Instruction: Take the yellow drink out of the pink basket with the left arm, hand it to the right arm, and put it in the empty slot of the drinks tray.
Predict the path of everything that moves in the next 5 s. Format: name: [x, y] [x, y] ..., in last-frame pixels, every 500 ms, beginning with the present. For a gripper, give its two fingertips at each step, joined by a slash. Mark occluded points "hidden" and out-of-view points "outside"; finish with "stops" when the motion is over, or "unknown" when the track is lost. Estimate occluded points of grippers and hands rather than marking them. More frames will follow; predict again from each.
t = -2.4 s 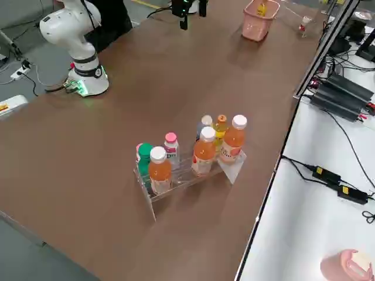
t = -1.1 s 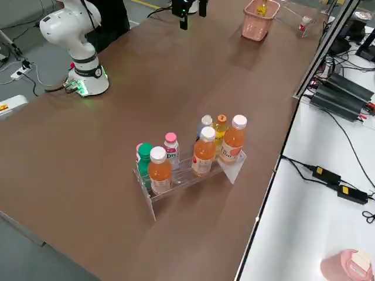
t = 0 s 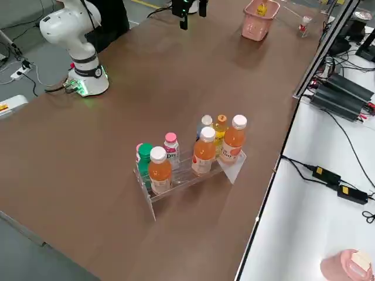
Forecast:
robot's left gripper: outside outside outside outside [267, 2]/outside stops

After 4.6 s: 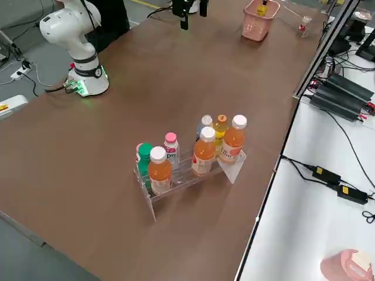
yellow drink bottle: [260, 16] [260, 16] [260, 16] [264, 11] [268, 6] [273, 0] [271, 0] [266, 2] [257, 6] [247, 11] [242, 23]
robot's left gripper: [265, 2]/outside [265, 2]/outside [265, 2]/[265, 0] [265, 2]/outside outside outside outside outside outside outside [245, 8]/[245, 6]

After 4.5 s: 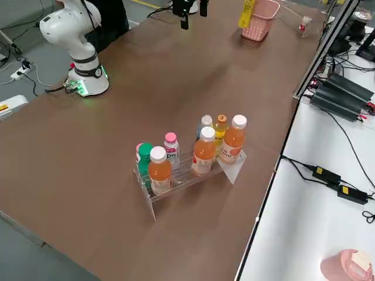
yellow drink bottle: [247, 11] [242, 23] [236, 36] [231, 49] [231, 52] [232, 55] stops
robot's left gripper: outside [245, 8]/[245, 6] [239, 25]/[240, 23] [235, 32]/[236, 29] [234, 37]/[235, 34] [235, 39]/[235, 36] [236, 39]/[237, 34] [244, 29]/[245, 22] outside outside outside
robot's right gripper: [186, 28]/[203, 16] [186, 28]/[203, 16] [185, 28]/[203, 16] [186, 27]/[203, 15] [189, 25]/[205, 13] [190, 23]/[205, 11] [180, 26]/[195, 15] [187, 24]/[201, 13] [209, 16]/[215, 5] [222, 16]/[224, 6] [233, 24]/[238, 14]

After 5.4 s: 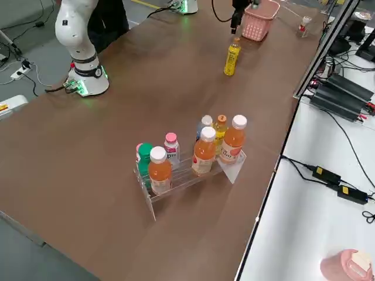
yellow drink bottle: [232, 57] [232, 57] [232, 57] [232, 57] [232, 57] [232, 57] [232, 57] [232, 57] [230, 54] [227, 50] [220, 51]
robot's right gripper: [234, 32]/[239, 24] [233, 39]/[238, 32] [234, 43]/[239, 37] [235, 44]/[239, 39] [234, 46]/[238, 41] [234, 46]/[238, 41] [235, 46]/[238, 42] [235, 45]/[238, 42] [235, 44]/[237, 42] [233, 34]/[235, 31] [225, 30]/[229, 27]

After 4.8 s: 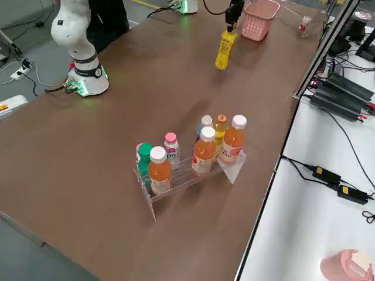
yellow drink bottle: [226, 48] [212, 55] [200, 62] [189, 70] [179, 78] [175, 88] [175, 100] [175, 112] [177, 120] [181, 125] [183, 129]
robot's right gripper: [230, 30]/[233, 27] [216, 33]/[220, 30] [201, 44]/[208, 41] [192, 46]/[200, 43] [182, 54]/[191, 51] [158, 76]/[168, 73] [160, 88]/[171, 84] [167, 98]/[177, 94] [175, 103]/[185, 99] [177, 111]/[186, 106] [179, 112]/[188, 107]

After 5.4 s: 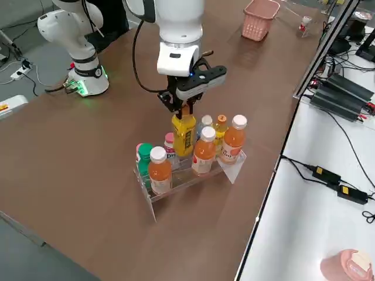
yellow drink bottle: [184, 132] [186, 136] [187, 141] [187, 149] [187, 149] [185, 148] [184, 148] stops
robot's right gripper: [180, 116]/[189, 112] [182, 118]/[191, 114] [184, 126]/[193, 121] [184, 135]/[193, 130] [184, 135]/[193, 130] [182, 133]/[190, 128] [179, 134]/[187, 129] stops

